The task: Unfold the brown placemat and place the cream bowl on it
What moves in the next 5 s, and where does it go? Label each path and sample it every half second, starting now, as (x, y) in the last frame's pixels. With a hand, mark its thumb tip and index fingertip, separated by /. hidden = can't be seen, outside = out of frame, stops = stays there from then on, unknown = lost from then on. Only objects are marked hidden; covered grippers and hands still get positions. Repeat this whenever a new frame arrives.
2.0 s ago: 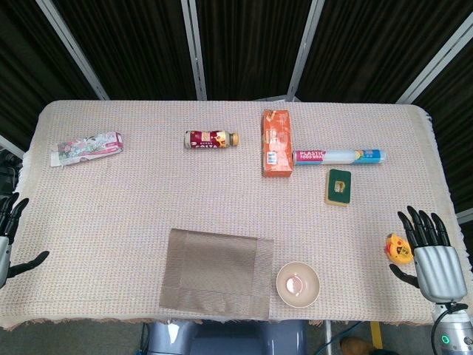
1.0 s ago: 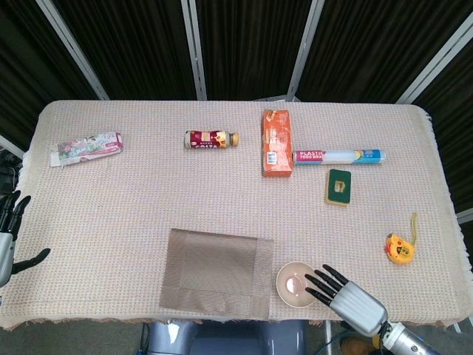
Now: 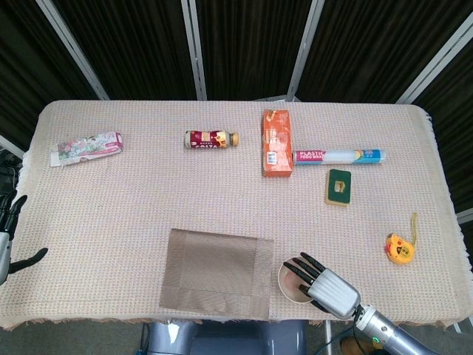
cream bowl: (299, 280) (307, 234) (316, 188) (316, 180) stops
left robot hand: (47, 249)/(27, 196) (47, 249)/(27, 196) (47, 248)/(26, 195) (45, 246)/(25, 193) (50, 248)/(31, 195) (97, 278)/(103, 240) (145, 301)/(153, 287) (149, 305)/(158, 291) (158, 303)/(165, 294) (163, 303)/(169, 295) (166, 303)/(171, 296)
right robot hand: (310, 302)/(300, 288) (311, 259)/(310, 251) (316, 210)/(317, 205) (317, 202)/(316, 196) (330, 213)/(325, 163) (373, 250)/(382, 196) (379, 264)/(386, 210) (381, 263)/(387, 209) (383, 262)/(391, 207) stops

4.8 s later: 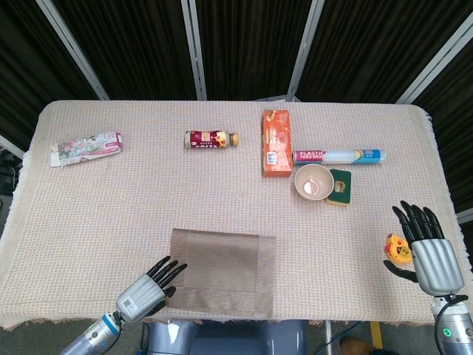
brown placemat: (221, 273) (222, 273) (222, 272) (222, 264) (218, 237) stops
left robot hand: (165, 303)/(170, 296) (167, 302)/(172, 296) (178, 287)/(180, 283) (191, 224)/(193, 220) (176, 170)/(176, 165) (135, 181)/(131, 138) (79, 214)/(64, 159) (68, 225)/(50, 170) (65, 228)/(47, 174) stops
right robot hand: (384, 261)/(393, 206) (384, 261)/(393, 207) (384, 261)/(394, 207) (388, 258)/(399, 204) (391, 256)/(401, 202) (374, 265)/(373, 212) (331, 290)/(302, 252) (297, 305)/(266, 280) (275, 308)/(243, 289) (264, 306)/(234, 287) (256, 305)/(233, 289)

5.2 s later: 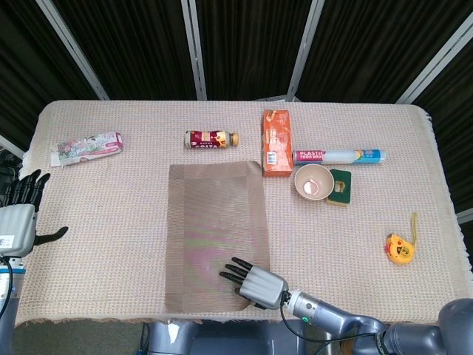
brown placemat: (217, 237) (225, 239) (256, 236) (259, 232) stops
left robot hand: (67, 228)/(50, 175) (68, 229)/(51, 175) (69, 231)/(53, 177) (70, 232)/(54, 178) (80, 231)/(72, 180) (111, 228)/(116, 186) (158, 225)/(172, 198) (170, 225)/(187, 202) (175, 229)/(192, 208) (179, 226)/(194, 210) (183, 228)/(194, 216)
right robot hand: (253, 304)/(236, 291) (270, 296)/(257, 286) (312, 249)/(293, 233) (317, 233)/(295, 219) (338, 230)/(316, 205) (368, 232)/(354, 185) (371, 248)/(374, 194) (373, 249)/(376, 196) stops

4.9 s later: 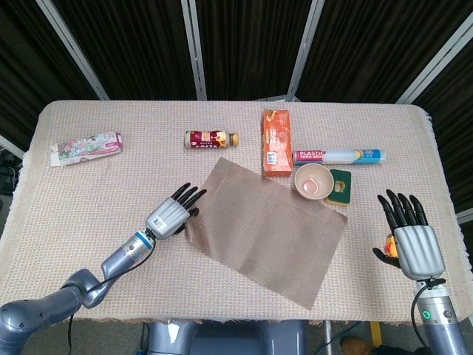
brown placemat: (262, 231) (260, 234) (249, 242) (235, 250) (220, 256) (212, 258) (208, 260) stops
left robot hand: (184, 226)/(196, 214) (179, 233)/(190, 221) (168, 254)/(178, 243) (155, 275)/(164, 265) (141, 287)/(149, 278) (133, 289)/(142, 279) (125, 290)/(143, 261) (107, 257)/(115, 205) (75, 231)/(57, 175) (69, 227)/(50, 173) (69, 227)/(50, 173)
right robot hand: (373, 249)/(378, 196) (373, 250)/(378, 197) (373, 250)/(379, 196) (374, 250)/(380, 196) (374, 251)/(381, 197) (374, 251)/(381, 197) (375, 251)/(381, 196) (372, 251)/(376, 197) (356, 234)/(351, 195) (330, 214)/(325, 188) (318, 208)/(317, 196)

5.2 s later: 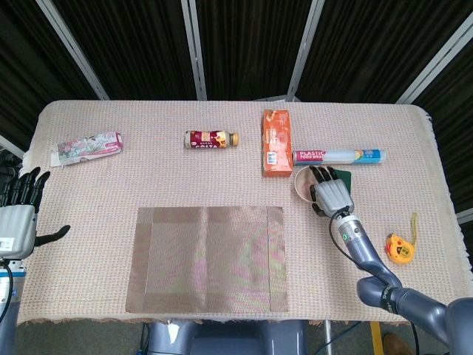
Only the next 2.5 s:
cream bowl: (313, 184) (312, 185) (281, 214) (233, 249) (214, 255) (214, 256)
left robot hand: (69, 227)/(50, 172) (72, 229)/(54, 174) (73, 230)/(56, 175) (72, 230)/(55, 176) (72, 231)/(55, 176) (74, 232)/(58, 178)
right robot hand: (313, 206)/(313, 200) (312, 207)/(313, 201) (288, 235)/(284, 227) (247, 266)/(235, 255) (225, 271)/(214, 262) (251, 266)/(217, 236)

